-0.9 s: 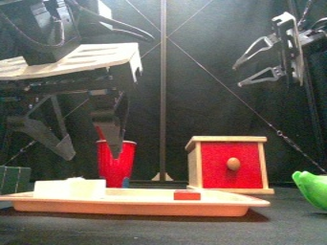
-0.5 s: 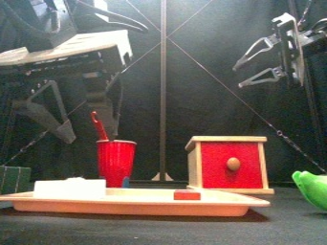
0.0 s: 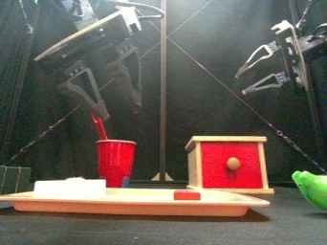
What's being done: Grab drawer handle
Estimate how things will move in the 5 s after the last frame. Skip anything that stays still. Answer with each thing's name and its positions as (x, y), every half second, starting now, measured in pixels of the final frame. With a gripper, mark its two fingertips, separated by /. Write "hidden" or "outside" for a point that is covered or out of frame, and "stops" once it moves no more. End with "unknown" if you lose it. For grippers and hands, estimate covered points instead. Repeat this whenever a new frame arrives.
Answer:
left gripper: (105, 118)/(136, 111) (114, 99)/(137, 85) (134, 104)/(150, 92) (151, 107)/(162, 97) (168, 119)/(176, 109) (185, 126)/(191, 115) (187, 127)/(192, 117) (184, 127)/(190, 118) (184, 127)/(190, 118) (186, 128)/(193, 120) (187, 130)/(194, 121)
right gripper: (236, 77)/(243, 93) (237, 80)/(245, 96) (240, 89)/(251, 104) (242, 93)/(257, 107) (256, 97)/(275, 109) (271, 98)/(292, 108) (263, 106)/(284, 116) (250, 118)/(270, 128) (240, 131)/(260, 140) (231, 147)/(252, 153) (226, 157)/(247, 160)

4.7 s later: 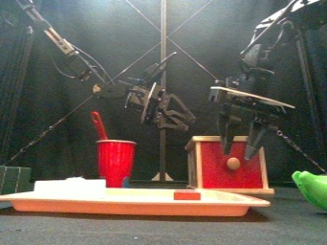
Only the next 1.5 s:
right gripper: (226, 155)/(247, 159) (226, 159)/(246, 161) (226, 163)/(245, 163) (226, 166)/(244, 165)

